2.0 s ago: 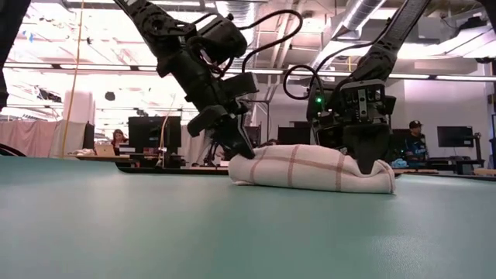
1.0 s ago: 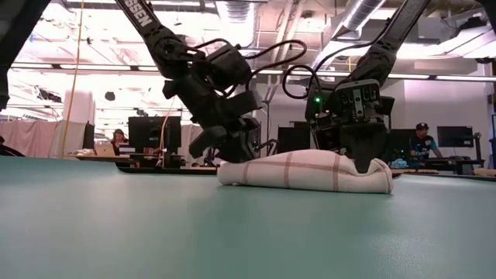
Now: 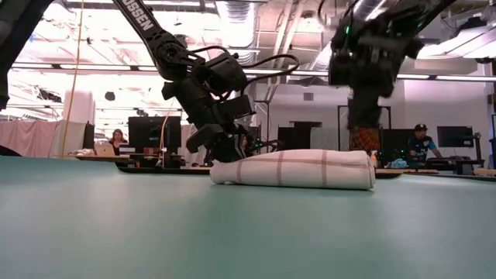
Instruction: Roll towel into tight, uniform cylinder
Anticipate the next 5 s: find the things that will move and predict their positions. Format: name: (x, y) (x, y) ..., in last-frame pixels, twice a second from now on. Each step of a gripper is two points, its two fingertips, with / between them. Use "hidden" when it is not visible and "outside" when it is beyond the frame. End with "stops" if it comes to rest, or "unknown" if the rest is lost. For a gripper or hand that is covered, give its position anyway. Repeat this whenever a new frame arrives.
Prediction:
white towel with red stripes: (295, 170) (295, 170) (291, 173) (294, 171) (296, 169) (295, 167) (290, 166) (285, 166) (288, 168) (291, 170) (293, 171)
robot's left gripper: (240, 182)/(240, 182) (239, 182)/(239, 182) (238, 182)/(238, 182) (235, 184)/(235, 184) (234, 183)/(234, 183) (231, 180)/(231, 180) (207, 162)/(207, 162) (239, 115)/(239, 115) (265, 123)/(265, 123) (255, 163)/(255, 163) (236, 161)/(236, 161)
robot's right gripper: (350, 121)/(349, 131) (346, 136)/(329, 134) (359, 207)/(343, 195) (353, 184)/(352, 183) (353, 163)/(353, 165) (351, 163)/(352, 165) (354, 191)/(356, 193) (354, 186)/(355, 188) (352, 180)/(353, 183) (357, 180)/(357, 183) (359, 181)/(359, 184)

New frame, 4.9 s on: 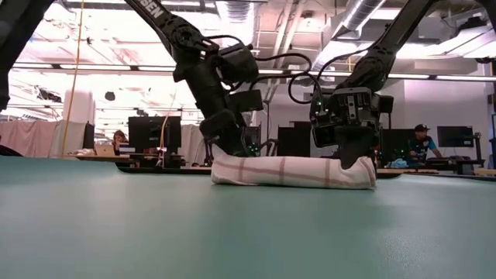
robot's left gripper: (242, 168)/(242, 168) (242, 108)/(242, 108) (230, 182)/(230, 182) (220, 169)/(220, 169) (227, 123)/(227, 123) (272, 106)/(272, 106) (273, 146)/(273, 146) (250, 180)/(250, 180) (239, 190)/(239, 190) stops
robot's right gripper: (359, 181)/(360, 184) (359, 178)/(359, 181) (361, 177)/(361, 180) (367, 177)/(367, 181) (368, 178)/(368, 181) (368, 178)/(368, 182) (370, 180)/(370, 183) (364, 178)/(364, 184) (351, 176)/(353, 185) (337, 153)/(339, 161) (320, 100)/(319, 105)

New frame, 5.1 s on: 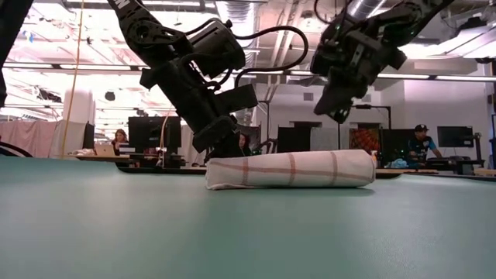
white towel with red stripes: (292, 170) (292, 171) (291, 172) (289, 171) (288, 169) (288, 171) (289, 174) (289, 172) (289, 171) (283, 174) (279, 174)
robot's left gripper: (239, 190)/(239, 190) (238, 190)/(238, 190) (239, 190)/(239, 190) (238, 171)/(238, 171) (266, 92)/(266, 92) (255, 151)/(255, 151) (230, 174)/(230, 174) (226, 181)/(226, 181) (227, 181)/(227, 181) (226, 181)/(226, 181) (213, 191)/(213, 191)
robot's right gripper: (315, 107)/(314, 109) (308, 121)/(307, 122) (325, 160)/(325, 160) (333, 178)/(333, 178) (331, 178)/(331, 178) (332, 179)/(332, 179) (332, 180)/(332, 180) (313, 163)/(313, 163) (293, 124)/(293, 124) (290, 193)/(290, 193) (292, 206)/(292, 206)

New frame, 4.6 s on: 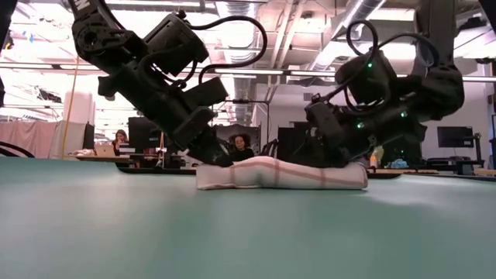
white towel with red stripes: (281, 174) (279, 174) (276, 174) (276, 173) (277, 175) (277, 175) (276, 173) (271, 172) stops
robot's left gripper: (224, 182)/(224, 182) (210, 192)/(210, 192) (205, 180)/(205, 180) (240, 123)/(240, 123) (227, 179)/(227, 179) (218, 182)/(218, 182) (221, 178)/(221, 178) (231, 133)/(231, 133) (215, 33)/(215, 33) (165, 51)/(165, 51) (153, 97)/(153, 97)
robot's right gripper: (290, 202)/(290, 202) (292, 206)/(292, 206) (291, 205)/(291, 205) (291, 204)/(291, 204) (291, 205)/(291, 205) (289, 201)/(289, 201) (286, 156)/(286, 158) (283, 109)/(284, 112) (312, 20)/(311, 24) (366, 28)/(365, 32) (379, 77)/(379, 81)

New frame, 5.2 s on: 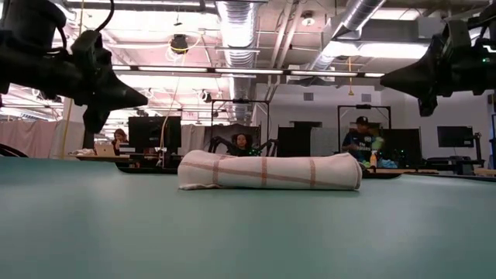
robot's left gripper: (152, 97)/(152, 97) (152, 103)/(152, 103) (141, 129)/(141, 129) stops

